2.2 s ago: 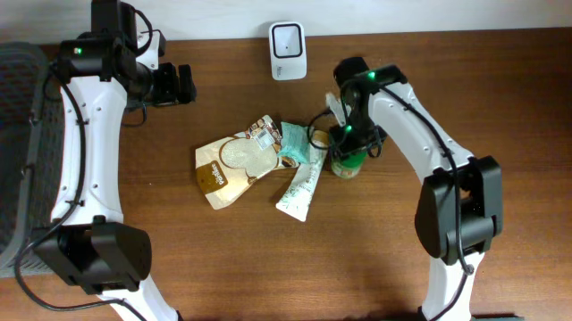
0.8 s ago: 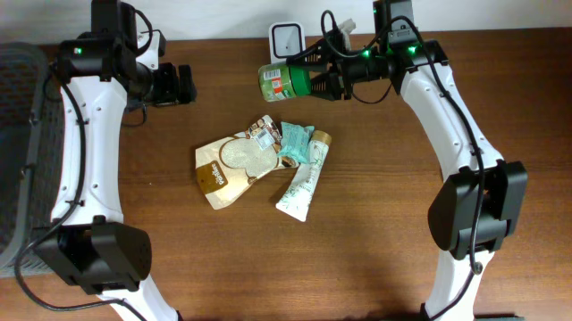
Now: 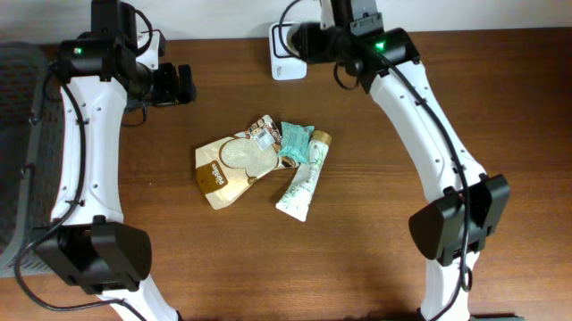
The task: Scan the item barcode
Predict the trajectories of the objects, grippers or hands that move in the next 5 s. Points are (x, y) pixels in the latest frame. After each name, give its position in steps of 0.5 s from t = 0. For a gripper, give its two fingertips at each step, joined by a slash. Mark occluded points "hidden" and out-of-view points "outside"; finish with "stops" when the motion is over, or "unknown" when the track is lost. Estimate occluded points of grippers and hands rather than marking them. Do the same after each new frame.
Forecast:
green-lidded jar: (299, 38) (295, 25) (292, 14) (293, 13) (294, 13) (356, 70) (420, 124) (447, 143) stops
small orange box: hidden hidden (458, 169) (458, 169) (458, 169) (458, 169) (458, 169) (463, 162) (469, 176) hidden hidden
robot's right gripper: (303, 36)/(323, 35) (286, 12)/(304, 2) (288, 29)/(301, 16) (293, 28)/(305, 14) (295, 29)/(307, 14) (331, 42)/(353, 30) (414, 116)/(435, 119) (446, 133)/(471, 142) (441, 114)/(476, 129) (347, 135)/(379, 140) (285, 179)/(310, 182)

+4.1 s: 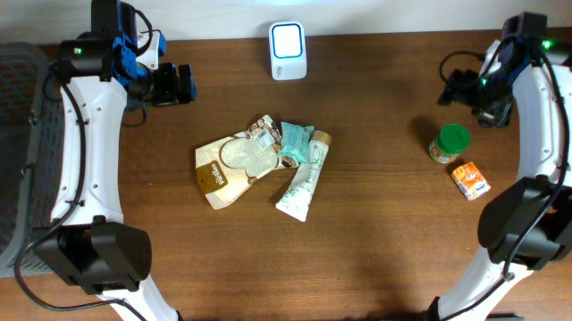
white tube with gold cap: (305, 176) (310, 176) (315, 176) (321, 177) (336, 172) (349, 166) (360, 166) (350, 172) (355, 162) stops
robot's right gripper: (438, 104)/(476, 121) (327, 150)/(355, 152) (286, 181)/(310, 184) (318, 180)/(339, 185) (339, 180)/(358, 181) (344, 178)/(349, 178) (374, 170)/(375, 170) (344, 180)/(349, 177) (340, 177)/(355, 165) (328, 165)/(357, 147) (341, 164)/(370, 148)

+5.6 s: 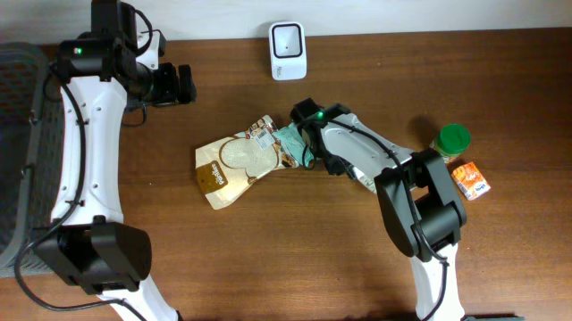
white tube with gold cap: (357, 163) (360, 165) (363, 166) (367, 165) (369, 165) (369, 165) (369, 165) (370, 165) (331, 169) (340, 170) (342, 169)
robot's right gripper: (355, 161)/(369, 153) (357, 161)/(371, 154) (351, 158)/(379, 148) (348, 161)/(376, 153) (361, 155)/(379, 151) (357, 154)/(378, 151) (356, 156)/(380, 152) (367, 154)/(371, 153) (317, 161)/(321, 161) (339, 154)/(358, 155) (343, 145)/(363, 145)

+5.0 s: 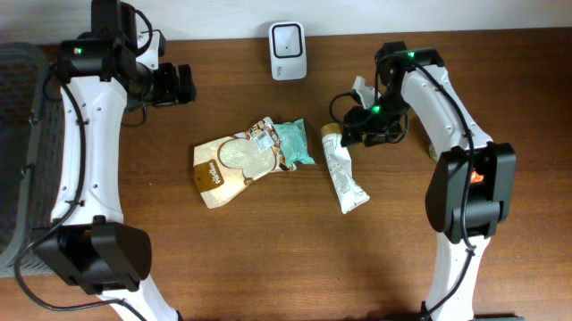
white tube with gold cap: (342, 169) (342, 169) (342, 169) (338, 171) (335, 171) (346, 145) (347, 115) (335, 77) (311, 42) (305, 37) (307, 40)
robot's right gripper: (343, 145)/(363, 145) (340, 139)/(370, 136) (331, 168)/(362, 168) (331, 171)/(346, 172) (336, 172)/(336, 172) (343, 147)/(343, 147) (344, 120)/(344, 119) (329, 81)/(329, 81) (312, 36)/(313, 36) (312, 40)/(312, 40) (317, 45)/(317, 45)

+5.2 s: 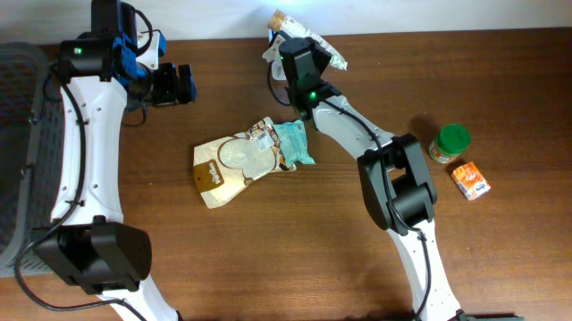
white tube with gold cap: (307, 41) (345, 82) (382, 123) (413, 165) (420, 166) (427, 166) (430, 167) hidden (430, 167) stops
teal packet: (292, 143) (292, 143) (292, 143) (292, 143) (293, 144) (294, 146) (301, 146) (313, 144) stops
robot's right gripper: (318, 47)/(318, 46) (325, 46)/(326, 46) (383, 132)/(383, 132) (408, 163)/(423, 165) (371, 117)/(393, 121) (281, 132)/(290, 133) (296, 153)/(303, 154) (327, 148)/(337, 148) (317, 131)/(317, 131) (317, 142)/(317, 142) (330, 126)/(342, 128)

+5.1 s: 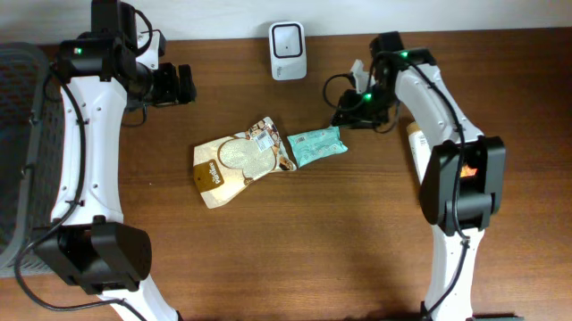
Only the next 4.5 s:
teal packet: (316, 145) (316, 145) (311, 147) (320, 126) (329, 105) (329, 90) (302, 39) (293, 8) (299, 11) (300, 14)
robot's right gripper: (335, 124)/(350, 126) (331, 141)/(347, 142) (316, 138)/(329, 139) (321, 139)/(321, 139) (339, 105)/(339, 105) (356, 81)/(357, 81) (333, 15)/(334, 15) (302, 7)/(303, 7) (306, 11)/(306, 11) (305, 12)/(305, 12)

